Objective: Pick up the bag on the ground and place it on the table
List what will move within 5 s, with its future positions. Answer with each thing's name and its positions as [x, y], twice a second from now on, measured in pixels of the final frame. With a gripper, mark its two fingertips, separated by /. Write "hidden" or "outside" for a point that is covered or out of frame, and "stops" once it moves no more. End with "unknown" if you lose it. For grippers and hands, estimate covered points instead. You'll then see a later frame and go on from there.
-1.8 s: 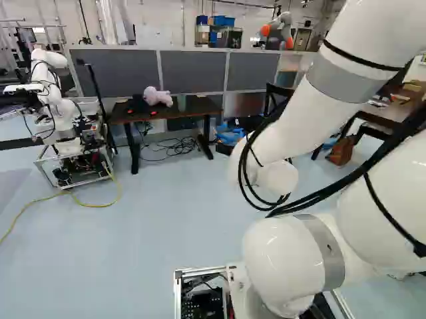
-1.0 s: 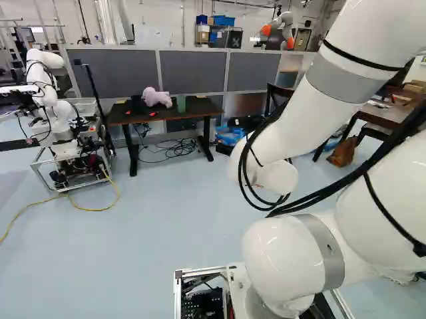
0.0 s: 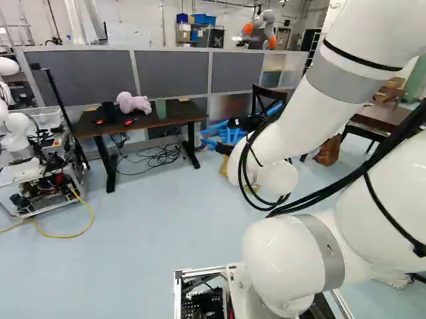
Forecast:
yellow lemon-print tote bag: [240, 173] [228, 176] [215, 179] [209, 185] [207, 194] [206, 204] [207, 216] [207, 226] stops
robot's right gripper: [220, 143]/[249, 142] [220, 143]/[249, 142] [220, 143]/[249, 142] [220, 143]/[249, 142] [220, 143]/[249, 142] [220, 143]/[249, 142] [220, 143]/[249, 142] [220, 143]/[249, 142] [219, 141]/[248, 140] [215, 141]/[242, 140] [208, 149]/[233, 146]

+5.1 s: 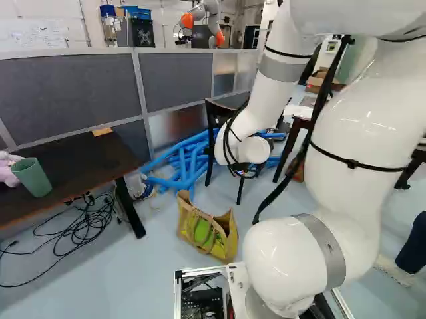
robot's right gripper: [207, 150]/[232, 147] [201, 158]/[225, 153] [195, 164]/[217, 158] [194, 172]/[215, 164] [197, 182]/[214, 169] [198, 190]/[214, 176] [197, 196]/[213, 181] [195, 201]/[210, 187] [193, 207]/[207, 192] [192, 212]/[206, 197] [193, 216]/[206, 201]

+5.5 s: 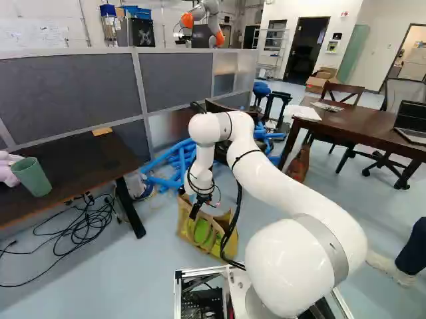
robot's right gripper: [194, 220]/[207, 205] [194, 225]/[207, 210] [194, 228]/[207, 213] [198, 225]/[204, 218] [201, 222]/[201, 222] [201, 220]/[201, 219] [201, 216]/[201, 216] stops

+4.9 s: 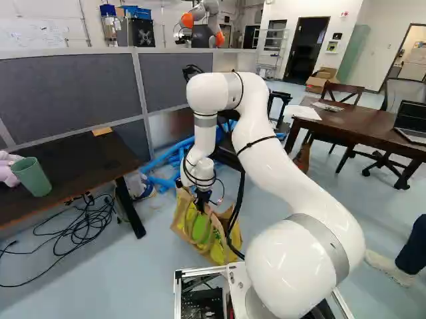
yellow lemon-print tote bag: [207, 226] [209, 224] [210, 221] [213, 219] [216, 215] [220, 210] [223, 205] [224, 198] [224, 190] [226, 184] [227, 179]
robot's right gripper: [202, 214]/[202, 214] [204, 210]/[204, 209] [205, 207]/[205, 207] [207, 204]/[208, 203] [210, 200]/[211, 200] [214, 195]/[215, 195] [218, 191]/[219, 190] [219, 182]/[219, 182] [219, 175]/[220, 174] [220, 169]/[221, 169] [221, 164]/[222, 164]

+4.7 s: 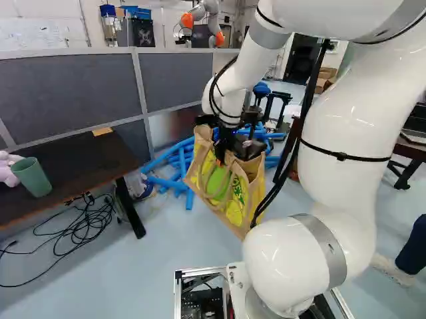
yellow lemon-print tote bag: [226, 181] [228, 177] [230, 172] [232, 167] [233, 163] stops
robot's right gripper: [220, 167]/[221, 167] [222, 162]/[223, 162] [224, 158]/[225, 157] [225, 150]/[226, 150] [226, 143]/[227, 143] stops

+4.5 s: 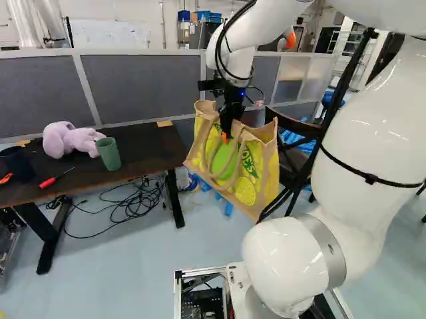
yellow lemon-print tote bag: [233, 160] [233, 161] [232, 161] [232, 161] [231, 161] [228, 160] [218, 155] [205, 151] [201, 146] stops
robot's right gripper: [226, 143]/[227, 142] [226, 143]/[227, 142] [226, 143]/[227, 142] [226, 143]/[227, 142] [226, 143]/[227, 142] [224, 141]/[224, 141] [213, 138]/[214, 138] [199, 135]/[200, 134] [195, 131]/[196, 131] [196, 130]/[197, 130] [195, 136]/[196, 136]

